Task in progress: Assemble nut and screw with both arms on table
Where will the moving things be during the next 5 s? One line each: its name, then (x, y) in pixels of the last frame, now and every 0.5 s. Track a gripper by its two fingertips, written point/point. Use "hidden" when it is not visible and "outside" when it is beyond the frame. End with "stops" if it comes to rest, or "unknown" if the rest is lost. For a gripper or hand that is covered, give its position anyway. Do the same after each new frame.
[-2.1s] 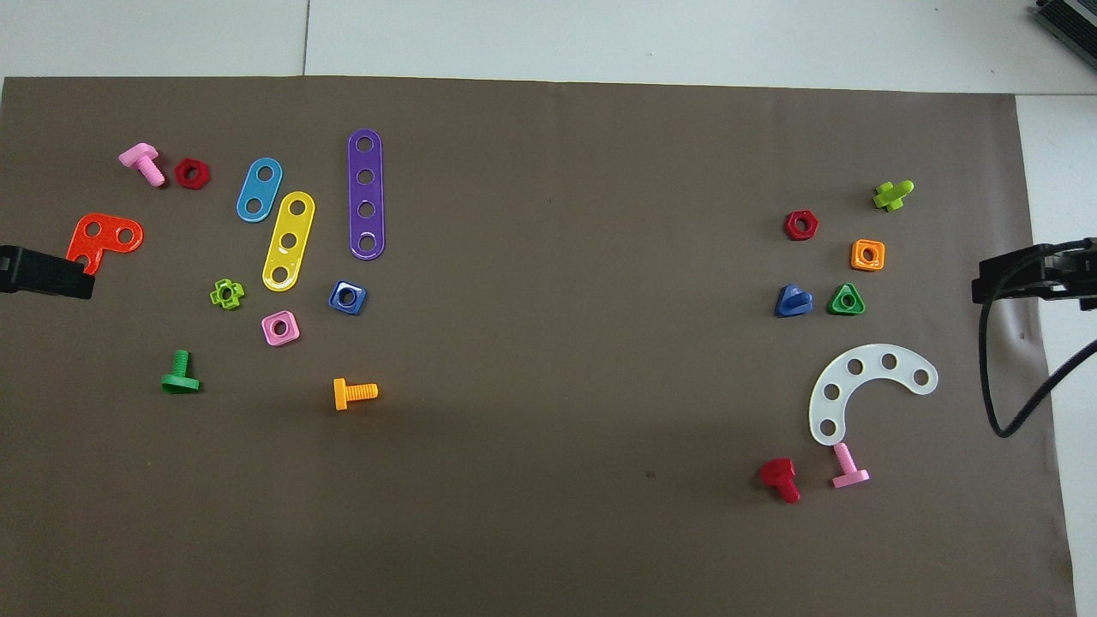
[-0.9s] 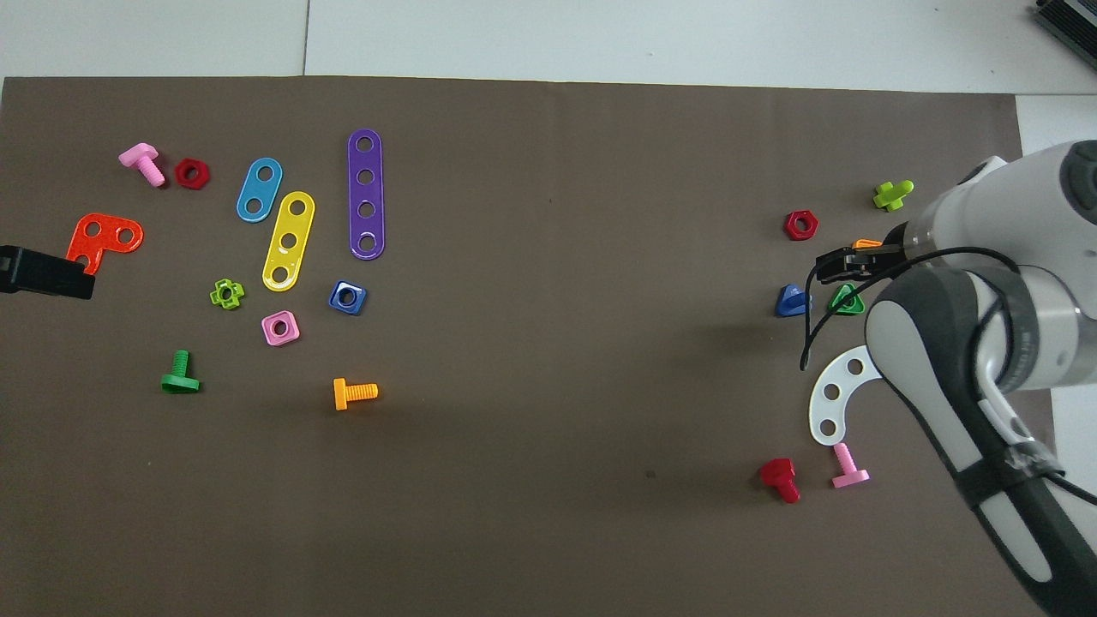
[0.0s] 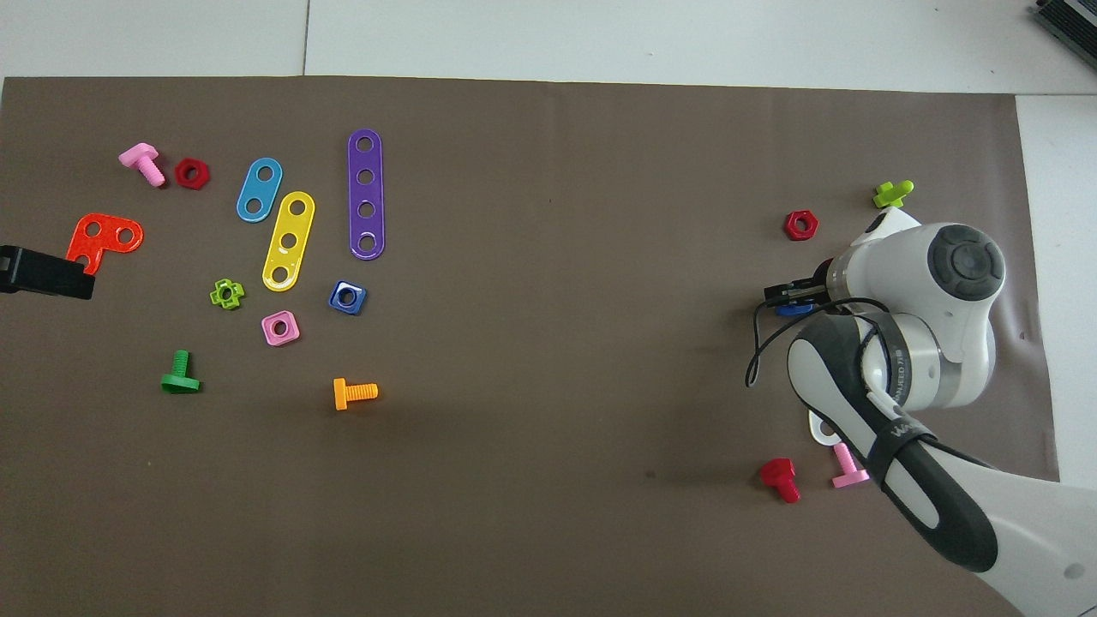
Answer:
blue triangular-head screw: (794, 302) (794, 302) (794, 302) (808, 289) (789, 243) hidden hidden hidden hidden (535, 324) (535, 324)
robot's left gripper: (81, 287)/outside (81, 287)/outside (81, 287)/outside (81, 287)/outside (81, 287)/outside (81, 287)/outside (81, 287)/outside (81, 287)/outside (86, 288)/outside (114, 278)/(19, 265) (208, 279)/(128, 261)
robot's right gripper: (825, 287)/(775, 294) (813, 289)/(782, 294) (807, 291)/(786, 294) (813, 283)/(801, 284) (804, 231)/(789, 231) (626, 267)/(612, 265) (549, 298)/(536, 297) (541, 310)/(529, 308) (561, 308)/(510, 299) (716, 240)/(647, 217) (938, 247)/(856, 228)

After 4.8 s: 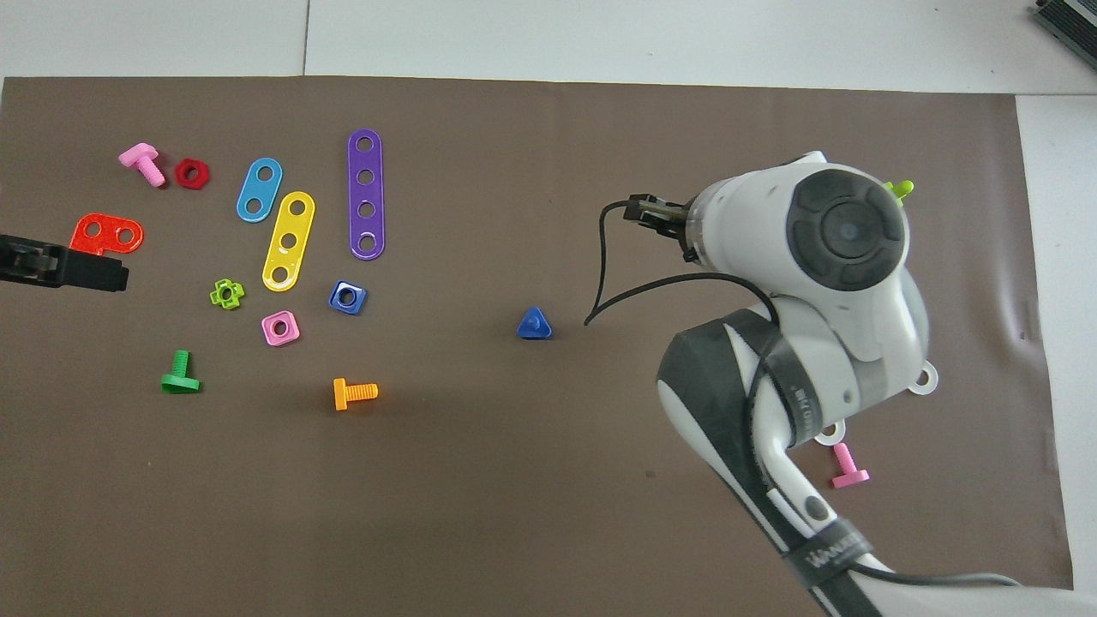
blue square nut: (348, 298) (348, 298) (348, 298) (348, 298) (348, 298) (348, 298) (348, 298) (357, 280) (425, 268) hidden hidden
robot's left gripper: (167, 277)/(80, 261) (253, 289)/(179, 270) (318, 291)/(253, 270) (343, 287)/(284, 266) (368, 289)/(314, 270) (370, 290)/(321, 275) (361, 287)/(332, 280) (361, 272)/(333, 265) (444, 253)/(413, 251) (530, 268)/(499, 268) (540, 284)/(510, 284)
robot's right gripper: (845, 223)/(769, 202) (1016, 299)/(928, 281) outside/(1020, 312) outside/(1034, 290) (1081, 297)/(984, 286) (1077, 302)/(980, 289) (1074, 303)/(976, 290) stops

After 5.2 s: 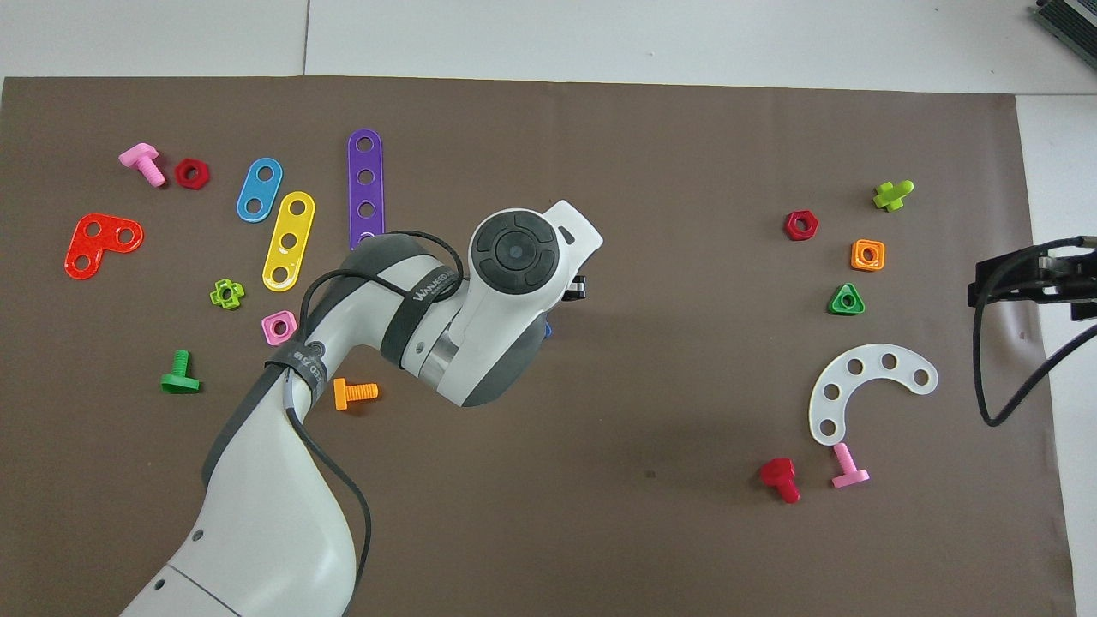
robot's left gripper: (545, 290)/(514, 290) (545, 299)/(515, 299) (540, 306)/(509, 305) (545, 304)/(515, 303) (546, 304)/(516, 303) (551, 303)/(512, 302) (554, 282)/(490, 283) (445, 245)/(374, 244) (283, 239)/(204, 231) (140, 251)/(49, 237) (89, 256)/outside

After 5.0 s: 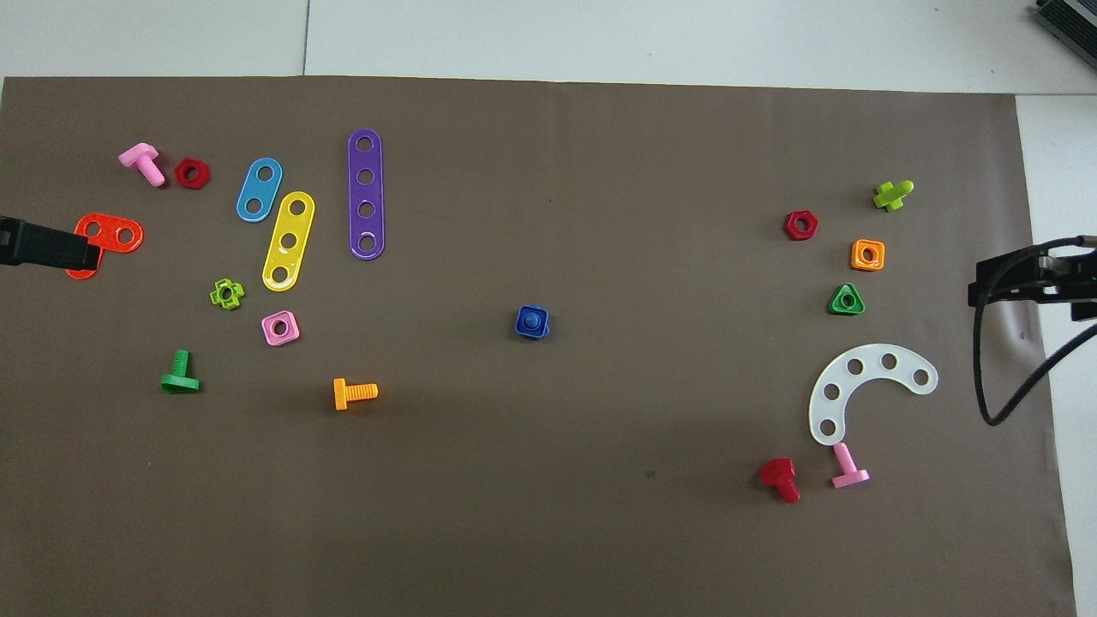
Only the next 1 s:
robot's left gripper: (87, 257)/outside (95, 279)/outside (95, 282)/outside

